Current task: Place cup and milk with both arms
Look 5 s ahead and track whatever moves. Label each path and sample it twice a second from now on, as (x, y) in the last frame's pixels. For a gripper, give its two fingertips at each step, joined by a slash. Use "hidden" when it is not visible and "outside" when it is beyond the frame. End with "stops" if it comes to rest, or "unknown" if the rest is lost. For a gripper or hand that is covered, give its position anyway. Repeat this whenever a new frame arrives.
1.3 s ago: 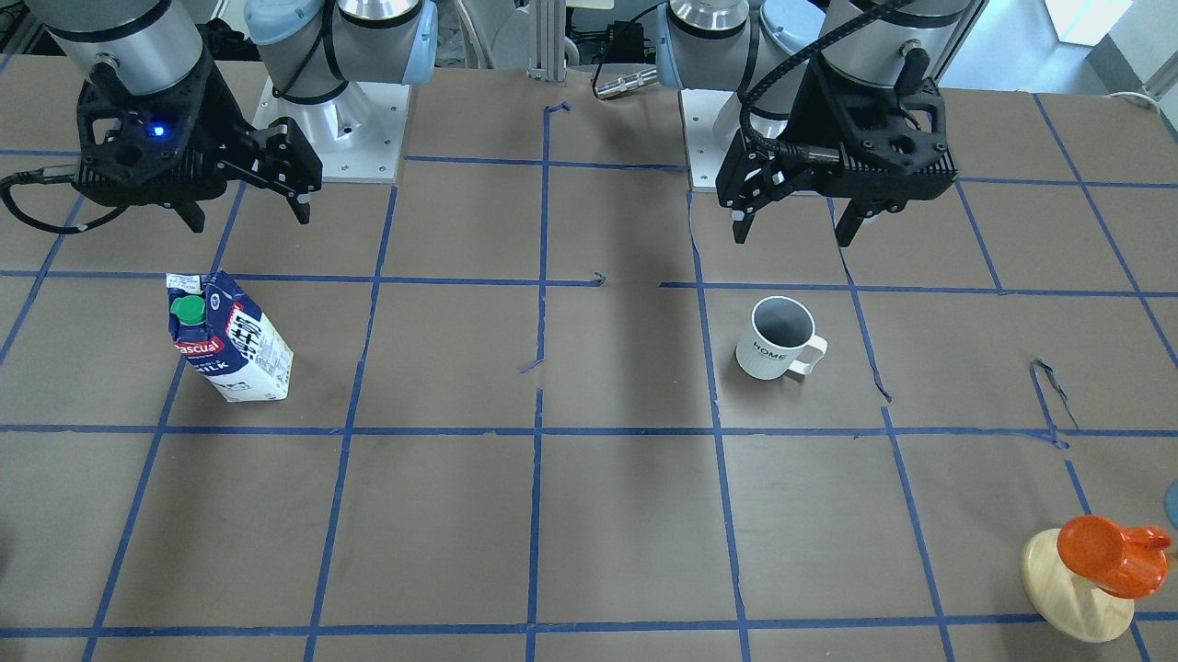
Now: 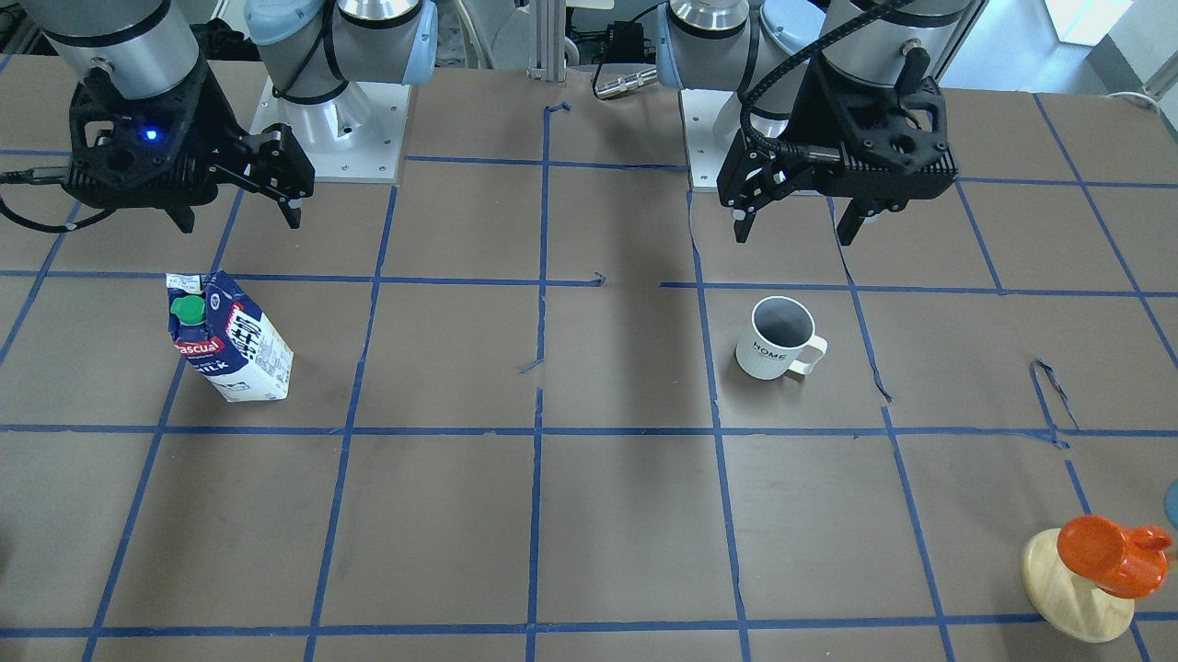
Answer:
white mug: (780, 338) (780, 338) (780, 338) (780, 338) (777, 340) (768, 346) (758, 352) (727, 356) (631, 351) (593, 343) (556, 336)
robot's left gripper: (837, 239)/(744, 237) (835, 244)/(742, 241) (833, 248)/(741, 244) (797, 302)/(721, 293) (781, 317)/(717, 304) (760, 321)/(722, 313) (749, 328)/(746, 328) (709, 340)/(706, 340) (597, 333)/(594, 334) (520, 320)/(517, 320) (514, 315)/(511, 315)
robot's right gripper: (294, 221)/(197, 225) (295, 221)/(199, 226) (288, 226)/(192, 229) (262, 254)/(168, 259) (197, 292)/(101, 299) (215, 321)/(127, 327) (227, 322)/(143, 328) (241, 317)/(165, 322) (233, 308)/(161, 312) stops

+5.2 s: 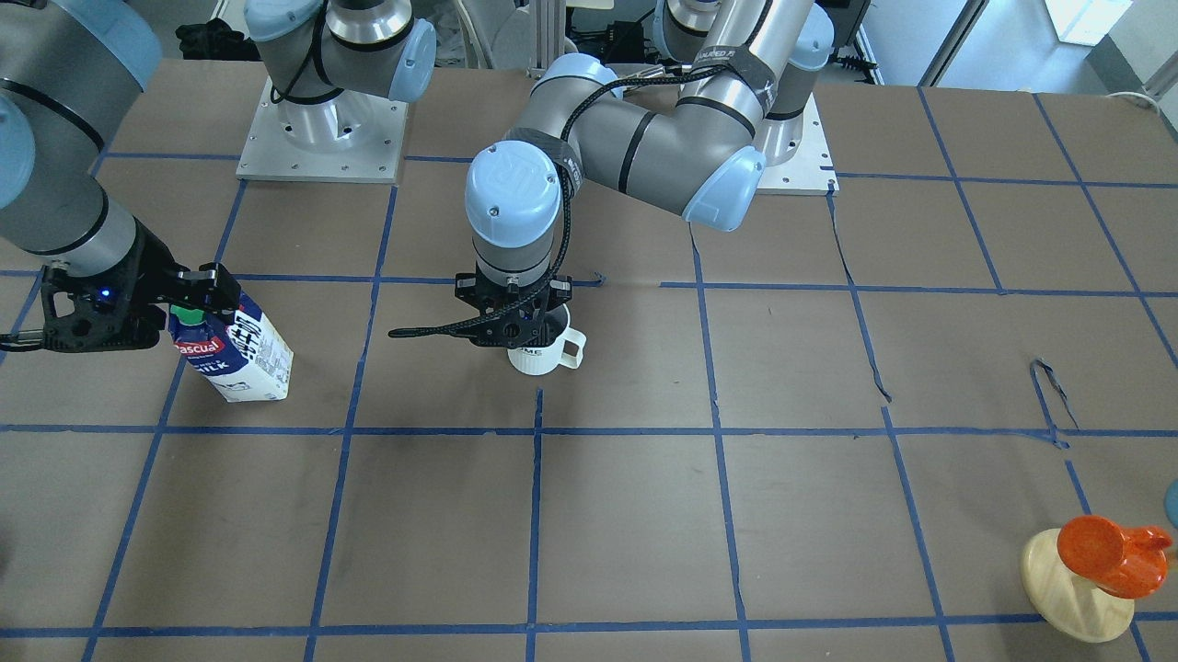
blue and white milk carton: (230, 340) (228, 343) (227, 347) (299, 351) (382, 350) (430, 339) (453, 339) (471, 340) stops
robot's left gripper: (520, 312)/(509, 312) (578, 307)/(514, 305) (669, 283)/(589, 279) (790, 249)/(701, 247) (842, 245)/(749, 245) stops
robot's right gripper: (231, 315)/(165, 319) (215, 320)/(178, 323) (205, 321)/(172, 322) (281, 322)/(248, 320) (378, 324)/(346, 324) (427, 309)/(397, 310) (446, 307)/(416, 309) (470, 315)/(440, 316) (483, 309)/(418, 311) (434, 304)/(354, 301) (347, 266)/(262, 255)

